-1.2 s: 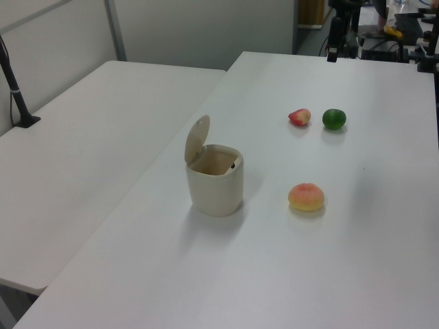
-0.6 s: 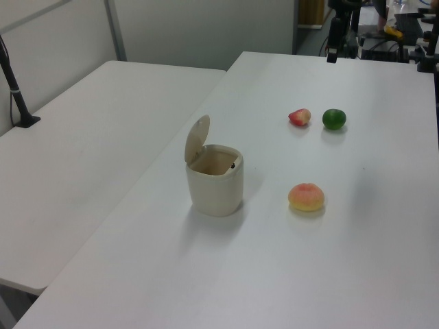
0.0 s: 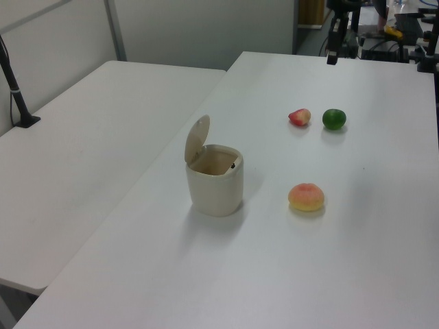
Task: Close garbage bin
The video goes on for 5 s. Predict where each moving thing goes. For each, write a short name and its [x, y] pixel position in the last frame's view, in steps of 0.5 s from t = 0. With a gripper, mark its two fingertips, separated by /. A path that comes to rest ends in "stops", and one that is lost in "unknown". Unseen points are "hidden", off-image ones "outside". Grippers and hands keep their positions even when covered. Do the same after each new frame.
gripper: [332, 63]/[331, 65] [320, 69]/[320, 69] [290, 66]/[290, 66] [247, 80]/[247, 80] [201, 96]/[201, 96] [190, 112]/[190, 112] [192, 119]/[192, 119] [211, 129]/[211, 130] [225, 151]/[225, 151] [230, 159]/[230, 159] [231, 161]/[231, 161]

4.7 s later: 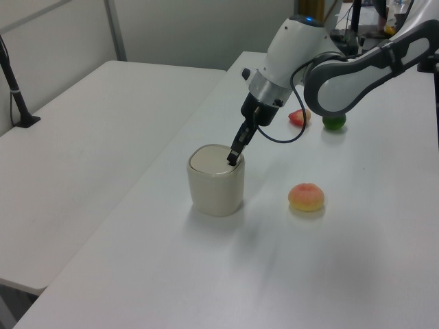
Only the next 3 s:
gripper: [231, 161]/[231, 161] [230, 160]/[230, 160] [235, 150]/[235, 150] [276, 107]/[270, 113] [321, 67]/[309, 76] [349, 45]/[334, 53] [344, 43]/[335, 52]

